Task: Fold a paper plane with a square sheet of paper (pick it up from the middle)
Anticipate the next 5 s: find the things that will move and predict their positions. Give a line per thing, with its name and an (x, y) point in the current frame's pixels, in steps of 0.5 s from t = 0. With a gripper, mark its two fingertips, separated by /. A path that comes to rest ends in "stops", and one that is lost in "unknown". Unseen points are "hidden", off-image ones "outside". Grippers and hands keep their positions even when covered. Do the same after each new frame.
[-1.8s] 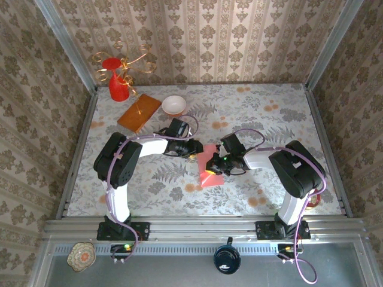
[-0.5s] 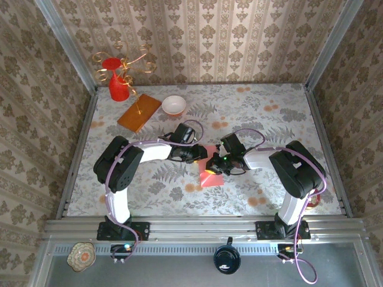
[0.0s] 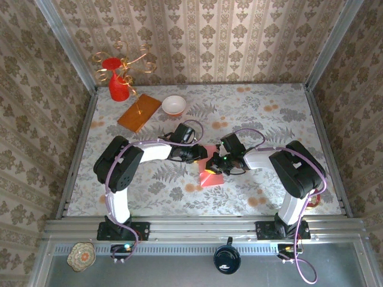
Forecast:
robot's left gripper: (201, 159)/(207, 157) (201, 159)/(206, 157) (201, 159)/(206, 157) (184, 154)/(190, 151) (195, 159)/(197, 158) (203, 163)/(203, 163) (201, 162)/(201, 162) (203, 165)/(203, 165) stops
robot's right gripper: (206, 169)/(206, 169) (206, 169)/(206, 169) (206, 169)/(207, 170) (201, 165)/(207, 169) (206, 168)/(208, 169) (207, 169)/(207, 169) (207, 169)/(207, 169) (207, 169)/(207, 169) (209, 167)/(209, 167) (214, 164)/(214, 164) (217, 163)/(217, 163)

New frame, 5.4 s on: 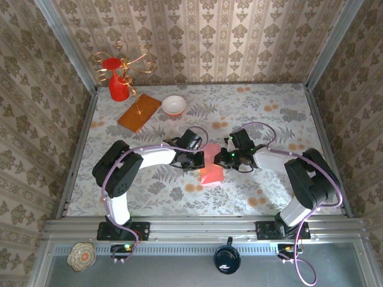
robot's left gripper: (202, 166)/(203, 166) (203, 166)/(203, 166) (211, 169)/(212, 169) (211, 174)/(211, 174) (210, 176)/(210, 176) (209, 177)/(209, 177) (205, 180)/(205, 180) (197, 181)/(197, 181) (204, 178)/(204, 178) stops
robot's right gripper: (215, 162)/(215, 162) (215, 167)/(215, 167) (215, 167)/(216, 167) (215, 167)/(216, 167) (215, 167)/(216, 167) (215, 167)/(216, 167) (215, 167)/(216, 167) (215, 166)/(215, 167) (214, 166)/(214, 166) (213, 162)/(214, 162) (210, 172)/(210, 172)

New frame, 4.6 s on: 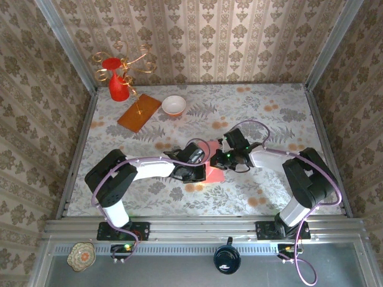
robot's left gripper: (203, 178)/(203, 178) (203, 178)/(203, 178) (203, 178)/(203, 178) (203, 177)/(204, 177) (203, 178)/(203, 177) (202, 179)/(203, 179) (195, 186)/(196, 186) (195, 166)/(198, 165) (200, 160)/(203, 159) (198, 162)/(202, 161) (198, 163)/(202, 161)
robot's right gripper: (211, 164)/(212, 164) (209, 172)/(210, 172) (214, 167)/(214, 167) (227, 152)/(227, 152) (213, 162)/(214, 162) (211, 165)/(211, 165) (210, 165)/(211, 165) (216, 158)/(221, 161) (217, 161)/(222, 165) (214, 162)/(218, 165) (208, 160)/(211, 163)

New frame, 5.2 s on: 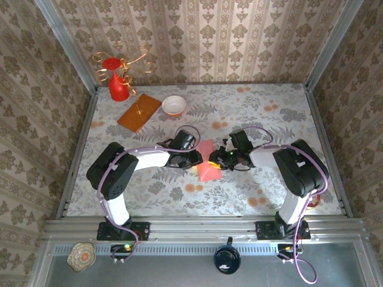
pink paper sheet: (208, 160) (206, 160) (205, 160) (205, 160) (204, 160) (204, 159) (203, 156) (202, 141) (202, 140) (201, 139) (195, 143)
robot's left gripper: (197, 163)/(201, 161) (195, 163)/(199, 161) (195, 163)/(199, 161) (195, 163)/(199, 161) (195, 163)/(199, 161) (195, 163)/(199, 160) (189, 161)/(196, 156) (191, 154)/(200, 145) (196, 148)/(201, 142) (198, 146)/(201, 142) (199, 146)/(200, 145)
robot's right gripper: (209, 161)/(212, 163) (213, 159)/(216, 162) (210, 160)/(214, 162) (208, 164)/(212, 166) (204, 164)/(208, 166) (206, 166)/(208, 167) (206, 161)/(207, 161) (204, 140)/(204, 140) stops

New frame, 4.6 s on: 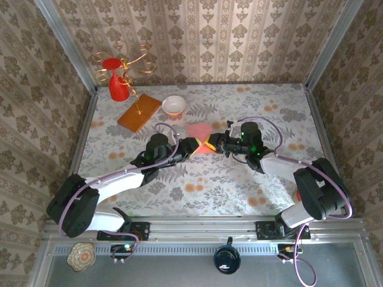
pink paper sheet: (200, 139) (193, 145) (186, 148) (179, 143) (186, 153) (185, 153) (185, 153) (185, 152) (191, 156) stops
robot's left gripper: (198, 145)/(201, 143) (199, 146)/(200, 146) (184, 150)/(185, 150) (173, 148)/(174, 149) (189, 156)/(197, 158) (165, 154)/(179, 148) (145, 162)/(160, 151) (150, 164)/(164, 153) (160, 168)/(174, 159) (173, 167)/(184, 160) (178, 169)/(187, 163)
robot's right gripper: (205, 139)/(205, 140) (207, 139)/(208, 142) (226, 140)/(231, 145) (236, 142)/(243, 147) (241, 150)/(248, 155) (210, 151)/(219, 154) (182, 156)/(190, 159) (182, 154)/(190, 156) (190, 160)/(198, 160) (197, 158)/(203, 160) (198, 159)/(204, 161)

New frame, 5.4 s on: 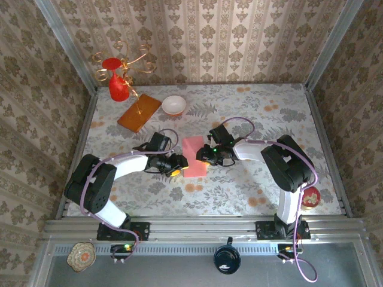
robot's left gripper: (180, 171)/(187, 166) (183, 171)/(189, 168) (187, 163)/(191, 159) (187, 161)/(190, 159) (188, 160)/(188, 160) (187, 155)/(187, 155) (187, 156)/(187, 156) (187, 156)/(187, 156) (187, 157)/(187, 156) (175, 151)/(179, 147) (188, 157)/(191, 155)
robot's right gripper: (198, 159)/(204, 161) (199, 158)/(204, 160) (199, 158)/(205, 160) (199, 158)/(204, 160) (200, 152)/(208, 154) (196, 161)/(207, 154) (189, 173)/(196, 161) (194, 167)/(198, 160) (193, 164)/(195, 162) (193, 173)/(193, 172) (192, 178)/(193, 178)

